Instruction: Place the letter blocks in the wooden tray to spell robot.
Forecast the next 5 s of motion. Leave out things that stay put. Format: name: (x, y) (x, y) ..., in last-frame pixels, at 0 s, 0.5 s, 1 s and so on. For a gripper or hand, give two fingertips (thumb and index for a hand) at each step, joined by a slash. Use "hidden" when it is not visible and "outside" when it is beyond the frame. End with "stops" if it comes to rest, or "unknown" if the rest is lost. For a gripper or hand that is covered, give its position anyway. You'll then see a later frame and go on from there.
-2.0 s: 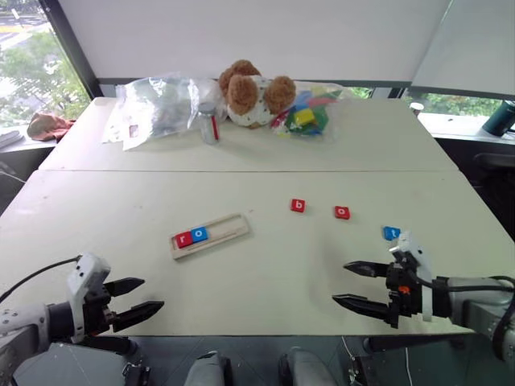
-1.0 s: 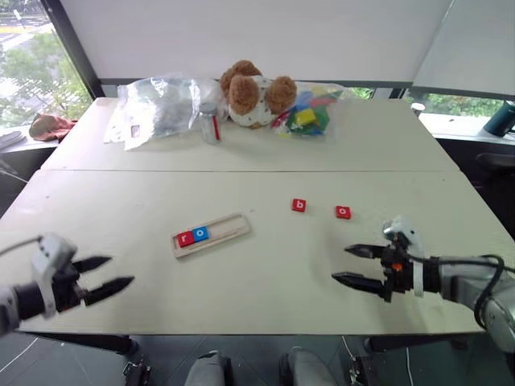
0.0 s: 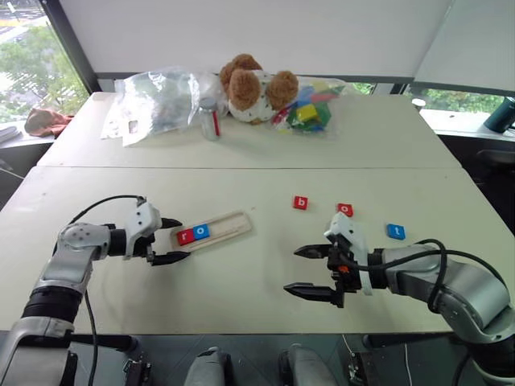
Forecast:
wooden tray: (211, 233) (224, 231) (254, 232) (252, 232) (250, 232) (248, 232) (247, 232) (249, 232) stops
red letter r block: (185, 236) (198, 234) (230, 229) (227, 229) (225, 229) (223, 229) (223, 229) (225, 229) stops
blue letter o block: (201, 232) (213, 230) (245, 229) (242, 228) (240, 228) (238, 228) (237, 228) (240, 228) stops
red letter b block: (300, 203) (302, 203) (302, 202) (298, 202) (294, 201) (298, 208) (329, 233) (334, 237) (338, 242) stops
blue letter t block: (395, 232) (397, 232) (398, 232) (393, 229) (390, 228) (388, 227) (386, 226) hidden hidden hidden hidden
left gripper: (183, 224)/(192, 253) (197, 224)/(202, 251) (229, 218)/(229, 246) (218, 212)/(218, 244) (198, 206)/(204, 240) (206, 205)/(213, 240) (229, 221)/(231, 261) (220, 220)/(224, 257) (212, 218)/(217, 254) (204, 223)/(210, 259) (203, 222)/(208, 257)
right gripper: (293, 253)/(283, 287) (309, 239)/(293, 268) (337, 209)/(310, 225) (323, 195)/(287, 205) (307, 196)/(275, 202) (305, 204)/(290, 206) (337, 226)/(321, 229) (346, 217)/(327, 230) (355, 208)/(333, 231) (344, 228)/(336, 258) (338, 234)/(333, 249)

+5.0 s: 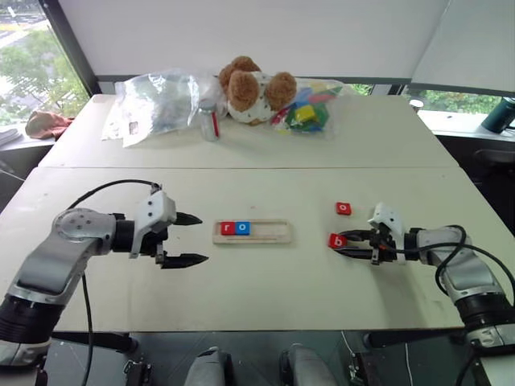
red letter r block: (228, 228) (229, 228) (226, 228) (225, 229) (218, 231) stops
blue letter o block: (242, 228) (243, 228) (241, 228) (239, 229) (232, 231) stops
red letter b block: (337, 241) (281, 214) (261, 227) (254, 226) (248, 228) (247, 228) (246, 228) (245, 228) (246, 232) stops
left gripper: (203, 222)/(208, 257) (182, 221)/(191, 254) (182, 223)/(192, 256) (183, 223)/(194, 255) (184, 222)/(196, 254) (185, 220)/(196, 251) (185, 218)/(197, 248) (187, 217)/(199, 248) (189, 216)/(201, 247) (213, 203)/(222, 238) (233, 208)/(239, 245)
right gripper: (338, 234)/(333, 249) (282, 206)/(278, 224) (261, 218)/(259, 235) (253, 218)/(252, 234) (247, 219)/(246, 236) (244, 215)/(243, 236) (242, 211)/(240, 236) (241, 218)/(240, 243) (241, 218)/(239, 245) (333, 184)/(306, 197) (361, 196)/(329, 201)

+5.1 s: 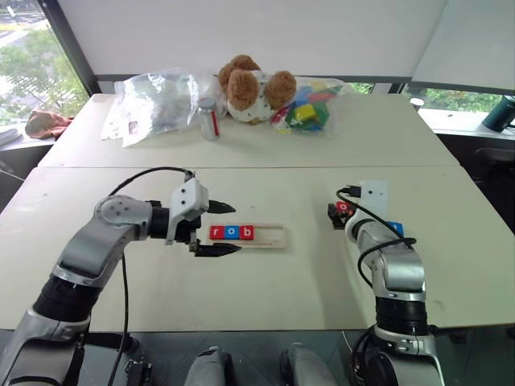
red letter o block: (344, 208) (338, 207) (335, 225) (332, 240) (335, 242) (332, 240) (331, 240) (283, 225) (266, 229) (258, 232) (258, 235)
left gripper: (237, 211)/(242, 248) (233, 214)/(240, 250) (232, 215)/(238, 250) (232, 214)/(237, 249) (231, 211)/(237, 245) (220, 221)/(226, 257) (219, 218)/(225, 254) (192, 224)/(199, 258) (185, 226)/(195, 258) (186, 224)/(196, 256) (189, 222)/(200, 254)
right gripper: (362, 201)/(330, 205) (347, 203)/(331, 205) (342, 221)/(326, 224) (338, 220)/(320, 229) (339, 187)/(314, 207) (332, 225)/(328, 257) (331, 232)/(327, 249) (283, 216)/(283, 234) (265, 220)/(266, 237) (257, 224)/(257, 241) (255, 217)/(253, 242)

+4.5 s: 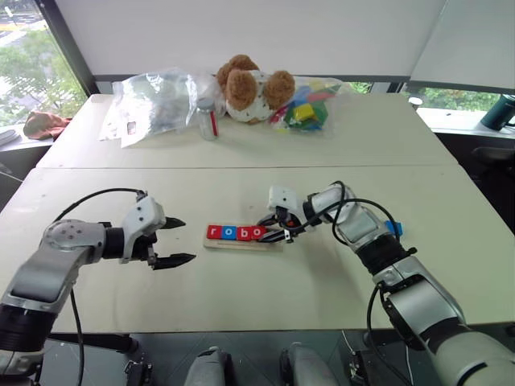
red letter o block: (258, 232) (258, 235) (258, 236) (258, 236) (257, 240) (259, 243) (260, 244) (259, 244) stops
blue letter t block: (394, 229) (394, 229) (394, 229) (394, 229) (394, 229) (396, 230) (397, 231) (395, 233) (393, 234) (359, 245) (340, 250)
left gripper: (186, 224)/(196, 256) (189, 222)/(200, 254) (193, 220)/(204, 251) (194, 218)/(205, 249) (195, 218)/(206, 249) (213, 218)/(221, 252) (229, 219)/(236, 256) (236, 221)/(244, 257) (244, 222)/(252, 258) (240, 220)/(248, 254) (237, 218)/(245, 252)
right gripper: (257, 224)/(257, 241) (255, 217)/(253, 242) (253, 211)/(252, 242) (257, 199)/(255, 229) (259, 200)/(255, 228) (322, 176)/(300, 191) (372, 172)/(342, 178) (384, 199)/(361, 201) (397, 225)/(379, 225) (365, 240)/(349, 240) (347, 239)/(320, 245)

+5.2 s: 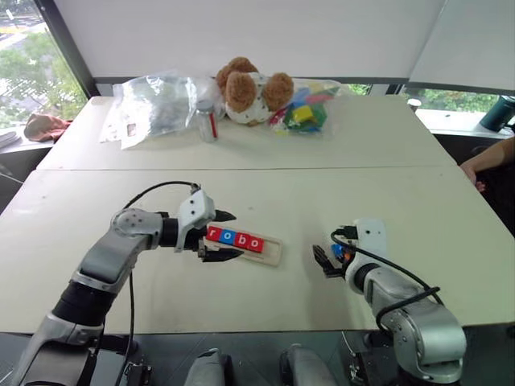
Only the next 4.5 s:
blue letter t block: (340, 251) (340, 251) (321, 244) (303, 237) (286, 240) (273, 247) (270, 245) stops
left gripper: (237, 218)/(244, 252) (232, 210)/(236, 244) (219, 215)/(225, 248) (206, 220)/(214, 252) stops
right gripper: (348, 237)/(314, 245) (338, 229)/(335, 265) (319, 227)/(315, 255) (300, 225)/(296, 245) (283, 231)/(278, 247) (270, 238)/(264, 255) (266, 229)/(260, 257) (280, 216)/(272, 249) (290, 211)/(281, 243) (289, 213)/(278, 244)
human hand: (475, 183)/(468, 187) (479, 187)/(470, 187) (488, 189)/(478, 192) (496, 191)/(485, 197) stops

